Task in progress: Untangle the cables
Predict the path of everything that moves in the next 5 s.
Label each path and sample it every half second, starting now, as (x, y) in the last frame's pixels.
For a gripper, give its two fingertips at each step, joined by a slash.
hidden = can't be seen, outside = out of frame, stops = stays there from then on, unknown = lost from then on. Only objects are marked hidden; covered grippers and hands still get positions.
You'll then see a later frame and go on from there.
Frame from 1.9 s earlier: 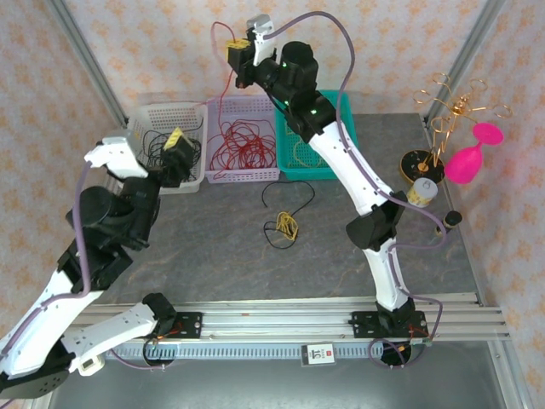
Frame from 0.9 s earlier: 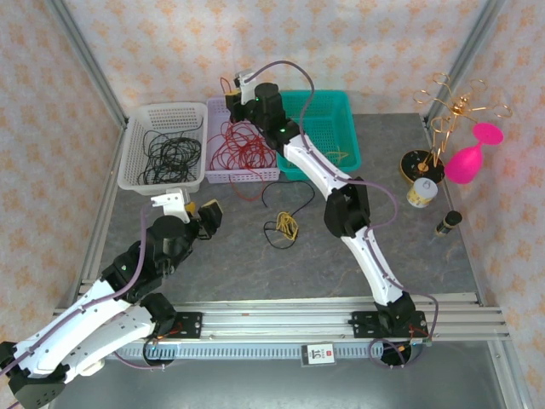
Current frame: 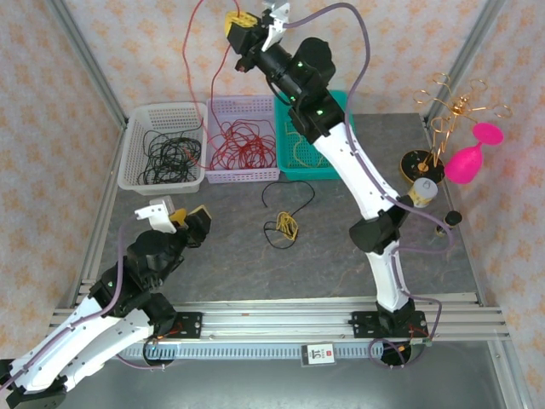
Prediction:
red cable: (209, 95) (224, 98) (232, 109) (232, 132) (231, 139) stops
black cable: (278, 233) (278, 233) (278, 233) (278, 233) (278, 233) (278, 233) (278, 233) (279, 234) (282, 237) (284, 239) (293, 227)
yellow cable: (289, 228) (289, 228) (289, 228) (289, 228) (289, 228) (289, 228) (289, 228) (289, 227) (290, 226) (291, 224) (290, 207)
yellow cable: (286, 224) (286, 224) (286, 224) (286, 224) (286, 224) (286, 224) (286, 224) (286, 224) (287, 222) (287, 220) (286, 204)
robot's left gripper: (185, 210)/(204, 207) (184, 212)/(202, 209) (187, 213)/(205, 210) (187, 214)/(206, 211) (188, 216)/(208, 213) (189, 217)/(208, 214) (181, 216)/(201, 212) (201, 217)/(220, 216) (222, 222)/(238, 223) (233, 224)/(248, 225) (248, 213)/(262, 216)
robot's right gripper: (226, 17)/(226, 17) (228, 39)/(228, 39) (232, 59)/(232, 59) (238, 109)/(238, 109) (240, 138)/(250, 135) (230, 121)/(249, 115) (234, 115)/(250, 111) (286, 184)/(302, 181) (275, 213)/(287, 210) (288, 221)/(288, 220) (291, 196)/(291, 196)

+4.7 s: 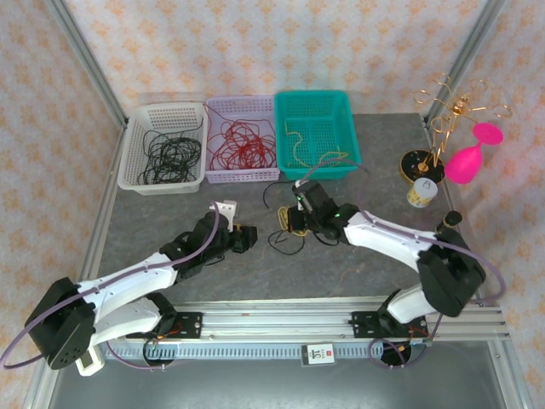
black cable: (289, 195) (287, 194) (292, 197) (295, 198) (292, 199) (274, 200) (208, 184) (172, 154) (166, 154) stops
black cable: (285, 240) (299, 218) (320, 232) (336, 241) (335, 244) stops
yellow cable: (291, 223) (290, 197) (311, 202) (329, 222) (327, 236) stops
yellow cable: (287, 220) (286, 194) (308, 199) (326, 219) (324, 232) stops
robot's left gripper: (240, 226)/(255, 228) (249, 208)/(263, 211) (252, 199)/(267, 200) (254, 205)/(268, 204) (265, 203)/(265, 203) (247, 179)/(247, 179) (192, 119)/(192, 119) (129, 58)/(130, 58) (142, 79)/(142, 79) (159, 114)/(160, 114) (173, 136)/(181, 132)
robot's right gripper: (291, 216)/(291, 216) (295, 193)/(295, 193) (320, 193)/(320, 193) (336, 219)/(336, 219) (328, 212)/(339, 213) (307, 203)/(320, 203) (301, 201)/(313, 200) (301, 201)/(313, 200) (301, 203)/(313, 202) (312, 202)/(325, 203) (337, 226)/(349, 230)

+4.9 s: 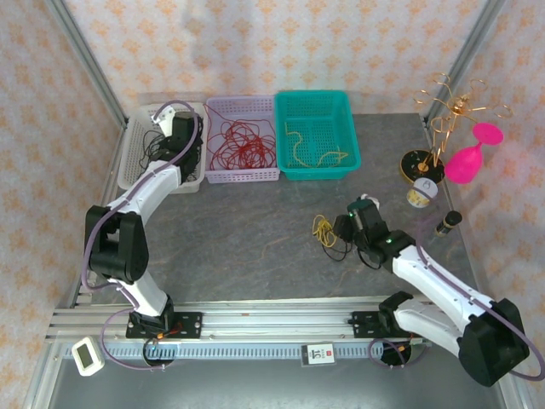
black cable: (336, 246) (336, 246) (335, 244) (327, 231) (306, 219) (306, 221) (306, 223) (303, 214) (298, 204) (329, 190) (309, 189)
yellow cable: (325, 233) (325, 233) (325, 231) (321, 217) (309, 209) (307, 210) (305, 211) (311, 198) (320, 175) (343, 139) (326, 132)
yellow cable: (322, 230) (322, 230) (322, 227) (317, 213) (304, 205) (302, 205) (300, 205) (293, 203) (280, 211) (268, 231) (267, 233)
robot's left gripper: (173, 133)/(176, 131) (168, 135)/(182, 126) (203, 164)/(219, 161) (263, 210)/(274, 214) (288, 202)/(294, 202) (294, 205)/(299, 203) (296, 197)/(296, 196) (285, 201)/(285, 201) (264, 210)/(264, 210) (250, 227)/(250, 227) (245, 232)/(246, 232)
robot's right gripper: (340, 223)/(353, 227) (315, 219)/(328, 220) (322, 218)/(323, 218) (318, 193)/(318, 193) (308, 194)/(308, 194) (306, 194)/(306, 194) (308, 197)/(308, 197) (335, 181)/(335, 181) (360, 156)/(360, 156) (396, 118)/(396, 118) (381, 104)/(381, 104)

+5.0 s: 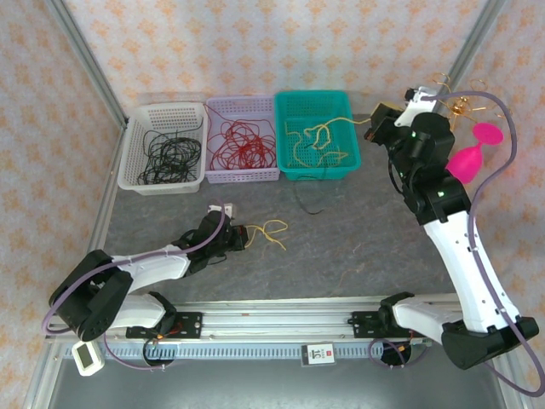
black cable: (309, 189) (289, 211) (287, 213) (285, 214) (285, 210) (284, 208) (284, 210) (284, 209) (285, 212) (293, 216) (299, 215)
yellow cable: (326, 132) (309, 170) (305, 170) (301, 170) (302, 164) (300, 159) (294, 159) (291, 157) (296, 161) (312, 172) (322, 170)
yellow cable: (267, 233) (264, 242) stops
robot's left gripper: (245, 232)/(246, 232) (241, 218)/(254, 220) (272, 187)/(283, 191) (274, 183)/(274, 183) (263, 185)/(263, 186) (282, 176)/(283, 176) (287, 169)/(287, 169) (281, 147)/(281, 148) (284, 158)/(284, 159) (309, 185)/(309, 186) (321, 201)/(321, 201)
robot's right gripper: (381, 105)/(381, 105) (359, 140)/(359, 140) (348, 145)/(348, 145) (352, 142)/(352, 142) (367, 121)/(367, 121) (343, 120)/(343, 120) (316, 142)/(316, 142) (315, 171)/(315, 171) (322, 156)/(322, 156) (319, 137)/(319, 137) (326, 121)/(326, 121)

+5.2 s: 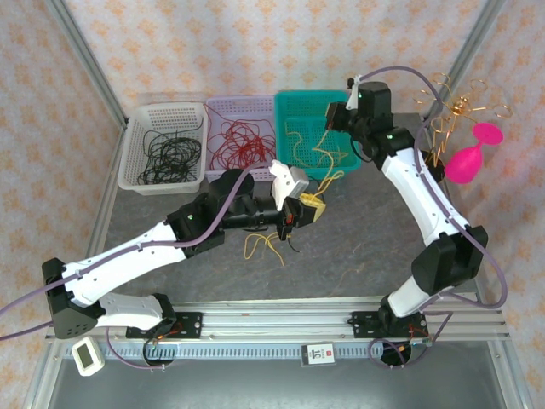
black cable: (301, 215) (309, 225) (304, 233) (299, 241) stops
yellow cable: (326, 170) (324, 177) (321, 172) (318, 167) (319, 169) (322, 176) (316, 187) (316, 197) (316, 199) (316, 197) (309, 192)
robot's left gripper: (323, 206)/(324, 206) (314, 185)/(314, 185) (299, 164)/(299, 165) (298, 165)/(298, 165) (307, 181)/(308, 181) (307, 184)/(308, 185) (307, 193)/(307, 194) (305, 200)/(305, 200) (304, 206)/(305, 206) (307, 237)/(307, 237) (298, 255)/(298, 255)
robot's right gripper: (331, 110)/(331, 110) (323, 124)/(332, 126) (349, 147)/(366, 151) (352, 146)/(368, 154) (360, 115)/(369, 126) (347, 165)/(352, 176) (332, 176)/(332, 188) (321, 177)/(324, 185) (314, 191)/(316, 195) (314, 169)/(314, 169) (316, 145)/(316, 145)

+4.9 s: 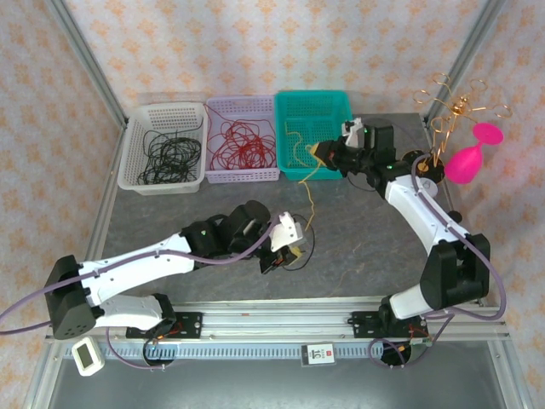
yellow cable: (309, 194) (310, 181) (309, 161) (308, 141) (310, 134) (311, 131) (311, 129) (302, 133) (293, 138) (283, 139) (271, 136)
robot's left gripper: (300, 255)/(300, 255) (295, 251)/(296, 251) (286, 229)/(297, 243) (270, 205)/(288, 216) (257, 204)/(276, 212) (255, 203)/(274, 209) (271, 154)/(288, 166) (294, 150)/(304, 165) (302, 153)/(302, 154) (273, 134)/(273, 134) (253, 139)/(253, 139)
robot's right gripper: (312, 152)/(312, 152) (319, 130)/(319, 130) (326, 115)/(326, 115) (329, 99)/(329, 99) (323, 83)/(323, 83) (325, 81)/(325, 81) (305, 85)/(305, 85) (280, 105)/(280, 105) (280, 99)/(280, 99) (283, 88)/(283, 88) (294, 108)/(294, 108)

